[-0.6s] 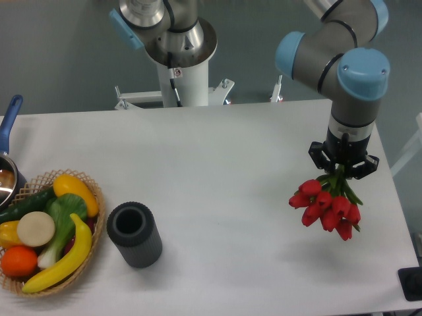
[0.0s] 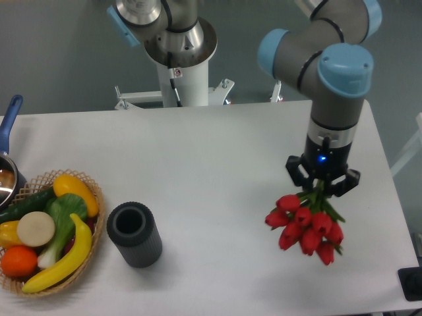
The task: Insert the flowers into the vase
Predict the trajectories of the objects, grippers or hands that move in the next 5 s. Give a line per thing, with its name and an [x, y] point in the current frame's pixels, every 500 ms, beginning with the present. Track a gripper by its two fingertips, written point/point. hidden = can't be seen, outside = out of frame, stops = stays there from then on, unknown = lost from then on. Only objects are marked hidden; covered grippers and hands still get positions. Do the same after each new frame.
red tulip bouquet: [307, 223] [242, 237] [177, 233] [135, 205] [114, 197] [110, 208] [113, 220] [118, 214] [120, 208] [122, 202] [126, 198]
gripper: [316, 199]/[316, 199] [268, 231]/[268, 231] [175, 238]/[175, 238] [138, 217]/[138, 217] [117, 207]/[117, 207] [108, 219]/[108, 219] [113, 230]/[112, 227] [118, 228]/[114, 221] [158, 235]/[135, 200] [180, 228]/[153, 194] [247, 208]/[213, 182]

